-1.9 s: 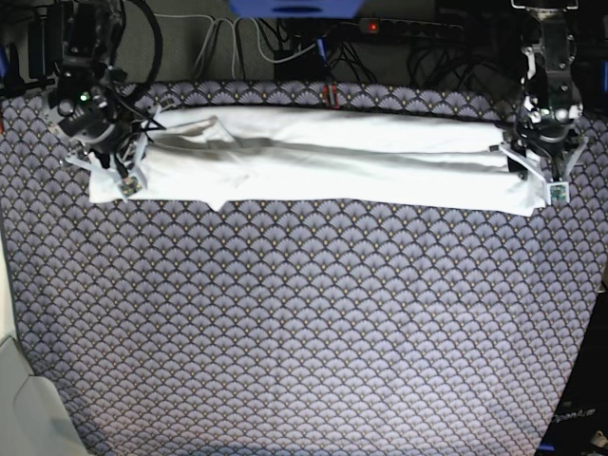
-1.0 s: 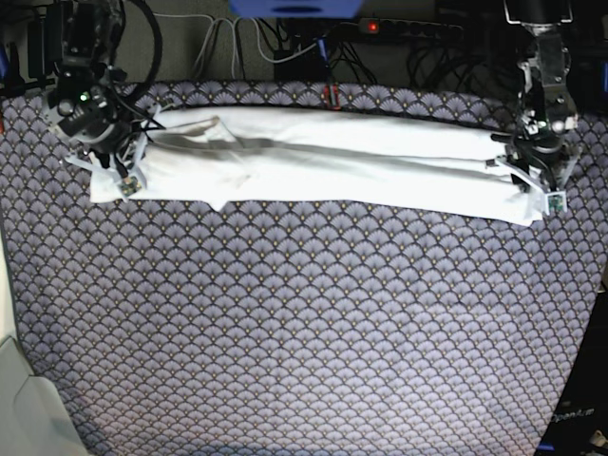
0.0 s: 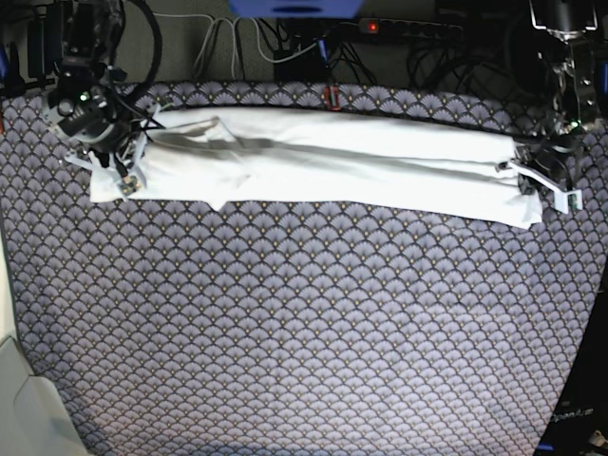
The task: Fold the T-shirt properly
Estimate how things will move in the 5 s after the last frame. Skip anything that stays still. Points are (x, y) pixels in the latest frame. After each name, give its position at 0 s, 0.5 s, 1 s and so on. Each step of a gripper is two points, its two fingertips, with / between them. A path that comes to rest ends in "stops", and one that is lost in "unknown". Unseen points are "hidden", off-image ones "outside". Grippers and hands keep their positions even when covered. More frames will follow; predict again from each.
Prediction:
white T-shirt: (316, 163) (302, 162) (281, 160) (269, 160) (259, 160) (254, 160) stops
robot's left gripper: (519, 179)/(515, 180) (494, 201)/(490, 200) (450, 212)/(446, 212) (332, 197)/(327, 195) (305, 181)/(300, 179) (297, 187)/(254, 157) (412, 202)/(404, 199) (404, 182)/(404, 182) stops
robot's right gripper: (140, 153)/(138, 154) (140, 152)/(138, 153) (139, 152)/(137, 153) (139, 153)/(138, 154) (135, 154)/(133, 155) (140, 151)/(126, 159) (104, 169)/(76, 181) (91, 174)/(63, 185) (110, 169)/(79, 180) (115, 166)/(85, 174) (113, 158)/(85, 164)

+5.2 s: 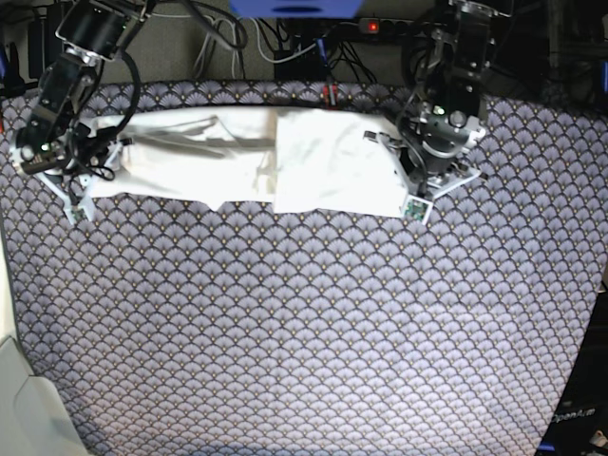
white T-shirt: (252, 159) (255, 159) (262, 162) (276, 163) (297, 164) (313, 165) (326, 166) (334, 165) stops
robot's left gripper: (407, 185)/(407, 185) (408, 191)/(408, 191) (443, 190)/(442, 190) (427, 178)/(427, 177) (474, 182)/(474, 182) (478, 179)/(478, 179) (495, 166)/(494, 166) (531, 158)/(530, 158) stops
robot's right gripper: (113, 158)/(85, 164) (114, 160)/(110, 161) (104, 183)/(100, 184) (151, 181)/(146, 183) (201, 190)/(197, 192) (278, 181)/(274, 184) (345, 178)/(341, 182) (389, 168)/(386, 172) (409, 181)/(406, 185) (403, 187)/(399, 189) (403, 176)/(397, 179)

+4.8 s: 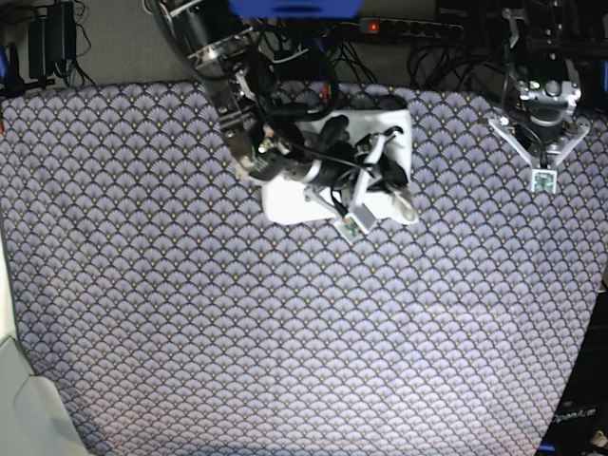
white T-shirt: (337, 166) (340, 166) (340, 166) (340, 166) (340, 164) (339, 162) (339, 164) (339, 164) (339, 164) (335, 170) (318, 187)
robot's left gripper: (530, 157)/(529, 157) (530, 156)/(530, 156) (531, 156)/(531, 156) (486, 177)/(485, 177) (445, 186)/(445, 186) (412, 186)/(412, 186) (421, 214)/(421, 214) (444, 136)/(443, 136) (410, 116)/(410, 115) (409, 137)/(408, 137) (386, 186)/(385, 186)
robot's right gripper: (402, 180)/(399, 182) (444, 151)/(418, 175) (370, 196)/(343, 219) (325, 176)/(323, 178) (322, 166)/(320, 167) (320, 159)/(318, 161) (314, 160)/(312, 161) (290, 168)/(288, 170) (277, 171)/(274, 173) (261, 178)/(259, 180) (240, 204)/(238, 205)

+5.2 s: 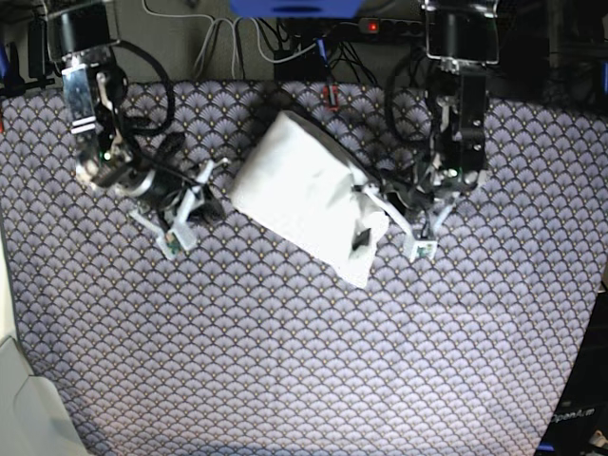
white T-shirt: (310, 195) (300, 204) (299, 198) stops
robot's left gripper: (378, 203)/(378, 203) (359, 232)/(358, 232) (341, 245)/(341, 245) (442, 293)/(442, 293) (518, 181)/(518, 181) (540, 156)/(540, 156) (539, 152)/(539, 152) (539, 146)/(538, 146) (539, 150)/(538, 150) (537, 147)/(536, 147) (535, 135)/(534, 135)
robot's right gripper: (223, 215)/(221, 216) (245, 189)/(243, 191) (257, 149)/(255, 150) (218, 163)/(215, 165) (261, 220)/(258, 222) (335, 234)/(333, 236) (332, 250)/(330, 252) (344, 259)/(343, 261) (304, 239)/(303, 241) (290, 159)/(288, 161) (254, 157)/(252, 159)

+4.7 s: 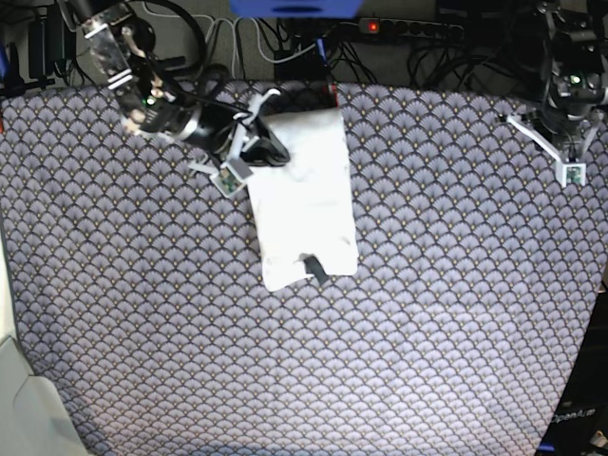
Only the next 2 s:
robot's left gripper: (536, 146)/(536, 146) (521, 108)/(520, 108) (435, 31)/(435, 31) outside (419, 16)/(419, 16)
robot's right gripper: (286, 159)/(284, 160) (213, 112)/(211, 113) (175, 13)/(173, 13) outside (178, 26)/(176, 26)

